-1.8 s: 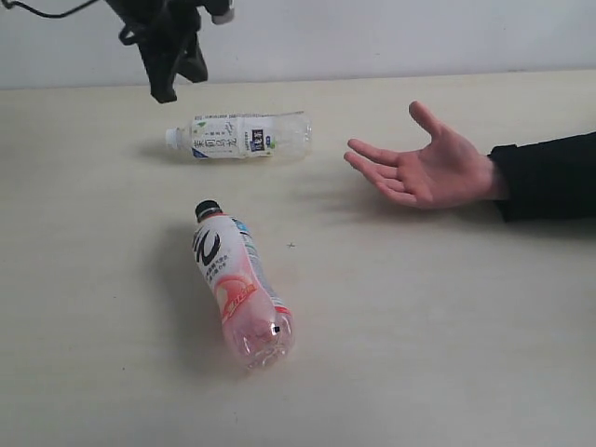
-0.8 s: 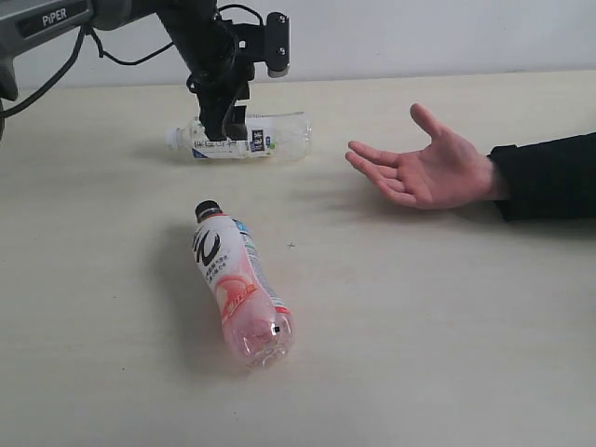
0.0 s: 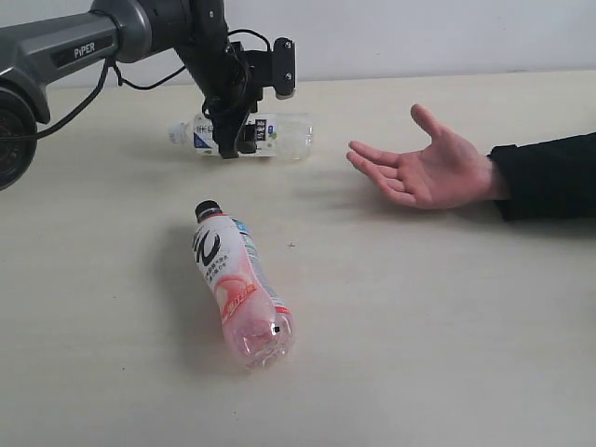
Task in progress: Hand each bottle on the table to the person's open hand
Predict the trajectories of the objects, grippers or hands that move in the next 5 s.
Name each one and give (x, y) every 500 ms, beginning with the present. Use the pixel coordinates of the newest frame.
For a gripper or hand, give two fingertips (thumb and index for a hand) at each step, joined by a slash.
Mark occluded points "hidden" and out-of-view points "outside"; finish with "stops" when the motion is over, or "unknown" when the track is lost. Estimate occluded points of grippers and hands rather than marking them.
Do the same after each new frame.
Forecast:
clear bottle with white cap: (243, 135) (241, 126) (245, 76) (257, 55) (449, 132) (456, 110) (451, 145) (441, 158) (430, 170) stops
black robot gripper: (249, 154)/(240, 125) (249, 153)/(244, 124) (255, 108)/(254, 75) (285, 93)/(287, 58) (433, 154)/(480, 126) (436, 144)/(486, 114) (428, 165)/(479, 135) (418, 178)/(467, 150) (408, 192)/(456, 165) (401, 196)/(460, 164) (399, 195)/(467, 157)
person's hand: (415, 107)/(351, 144) (416, 106)/(353, 146) (416, 103)/(353, 145) (414, 102)/(352, 146) (414, 103)/(352, 147) (415, 104)/(354, 147) (417, 106)/(356, 146) (421, 111)/(361, 153) (424, 116)/(366, 160) stops

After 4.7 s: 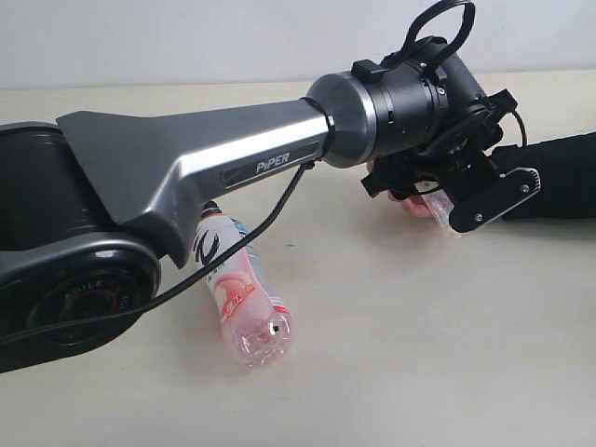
clear bottle with white cap: (429, 174) (431, 173) (437, 170) (560, 47) hidden hidden hidden hidden hidden hidden hidden
black robot gripper: (399, 197)/(464, 162) (399, 193)/(470, 152) (401, 175)/(477, 130) (402, 85)/(422, 41) outside outside outside outside outside outside outside
person's hand: (426, 117)/(368, 162) (429, 114)/(370, 156) (437, 106)/(374, 136) (543, 14)/(490, 19) outside outside outside outside outside outside outside

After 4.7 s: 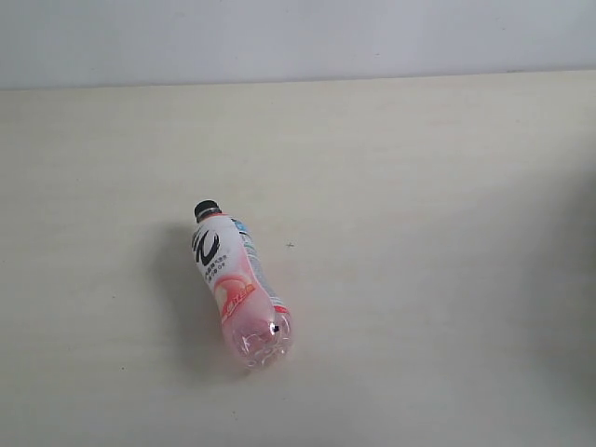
black robot gripper: outside outside outside outside outside (58, 205)/(130, 182) (164, 215)/(194, 214) (205, 254)/(296, 231) (219, 254)/(324, 240) (228, 240)/(330, 227) (237, 236)/(322, 224)
person's hand: outside (544, 0)/(507, 13) (439, 72)/(371, 103) (431, 83)/(369, 108) (429, 85)/(368, 110) (428, 85)/(366, 111) (427, 86)/(365, 113) (425, 87)/(365, 113) stops

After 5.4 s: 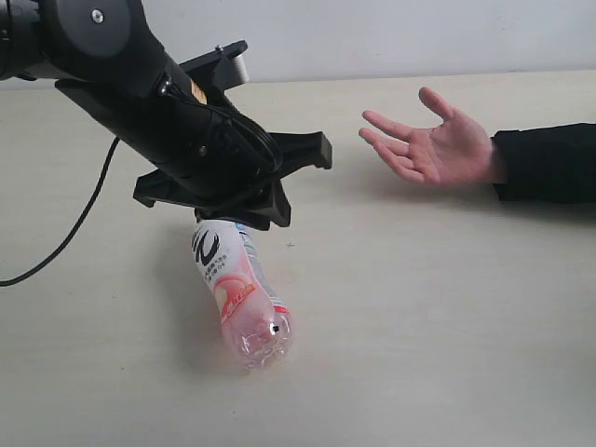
pink bottle with black cap: (241, 285) (241, 285) (242, 285) (243, 285) (245, 284) (245, 283) (267, 216) (325, 129) (392, 115) (433, 128) (452, 151)
black robot gripper: (266, 230)/(286, 226) (262, 239)/(275, 237) (223, 277)/(261, 275) (209, 293)/(275, 285) (207, 297)/(282, 286) (211, 298)/(277, 291) (236, 233)/(296, 232) (293, 155)/(355, 152) (362, 146)/(422, 140) (405, 158)/(462, 148) (425, 179)/(479, 165)
person's hand: (423, 90)/(364, 114) (423, 90)/(364, 114) (423, 90)/(364, 114) (423, 90)/(363, 114) (423, 90)/(363, 114) (423, 90)/(363, 114) (423, 90)/(364, 114) (423, 90)/(364, 114) (426, 93)/(364, 119) (433, 107)/(366, 143) (441, 126)/(371, 177)

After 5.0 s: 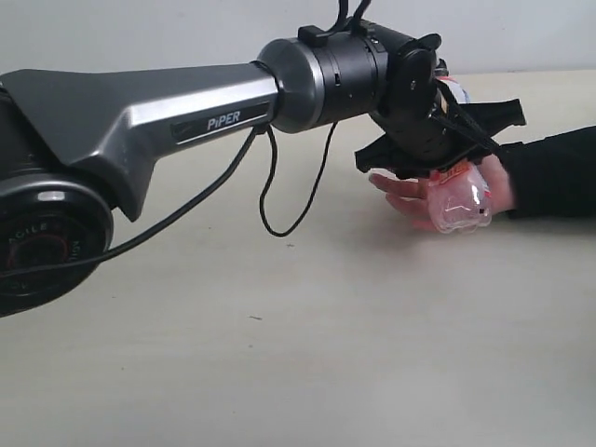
pink bottle with black cap: (452, 151) (464, 170) (454, 183) (449, 185) (448, 184) (447, 183) (443, 177) (439, 170) (484, 133) hidden hidden
black robot gripper: (425, 179)/(479, 165) (438, 194)/(490, 179) (430, 207)/(481, 191) (426, 209)/(478, 193) (422, 209)/(479, 192) (411, 212)/(492, 186) (394, 197)/(513, 167) (390, 145)/(492, 124) (360, 113)/(402, 107) (186, 158)/(237, 168) outside
person's hand: (441, 126)/(371, 177) (444, 119)/(371, 163) (446, 124)/(381, 179) (446, 125)/(382, 181) (446, 125)/(382, 181) (447, 124)/(381, 182) (450, 120)/(376, 187) (453, 109)/(376, 174) (497, 65)/(441, 111) outside outside

